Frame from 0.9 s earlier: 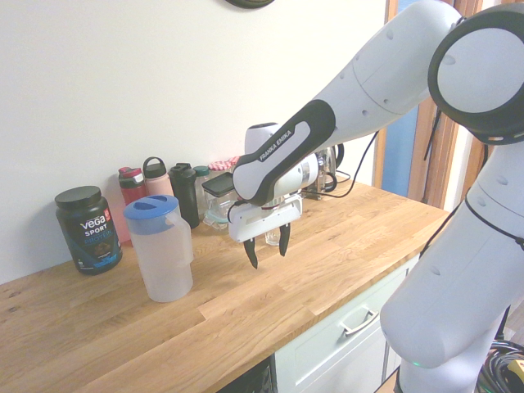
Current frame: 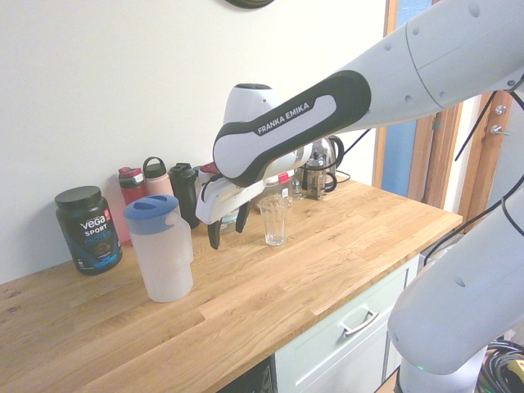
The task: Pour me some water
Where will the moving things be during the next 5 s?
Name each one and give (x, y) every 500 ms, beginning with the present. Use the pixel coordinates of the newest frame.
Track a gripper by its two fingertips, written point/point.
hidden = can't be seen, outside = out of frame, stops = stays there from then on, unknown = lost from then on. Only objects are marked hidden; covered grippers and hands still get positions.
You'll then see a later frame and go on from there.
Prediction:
translucent pitcher with blue lid: (161, 248) (161, 248) (161, 248) (160, 248) (160, 249) (181, 243) (226, 229) (258, 212) (287, 195) (316, 179) (322, 189)
robot gripper: (216, 250)/(239, 233) (189, 250)/(211, 231) (169, 249)/(193, 229) (170, 245)/(190, 228) (175, 241)/(186, 232) (200, 231)/(205, 226) (246, 213)/(251, 209) (278, 194)/(282, 190) (307, 175)/(311, 172) (334, 158)/(337, 155) (326, 164)/(329, 162)

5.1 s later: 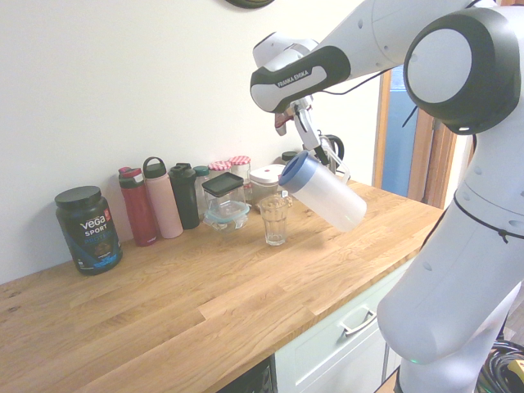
translucent pitcher with blue lid: (323, 191) (324, 195) (327, 195) (307, 201) (287, 207) (258, 215) (209, 227) (168, 239) (163, 244) stops
robot gripper: (325, 165)/(328, 163) (322, 170)/(325, 168) (324, 170)/(327, 168) (315, 178)/(319, 175) (305, 185)/(310, 183) (281, 196)/(286, 194) (227, 215)/(232, 212) (182, 231)/(186, 228) (175, 235)/(186, 230) (175, 239)/(198, 227) (174, 243)/(202, 228)

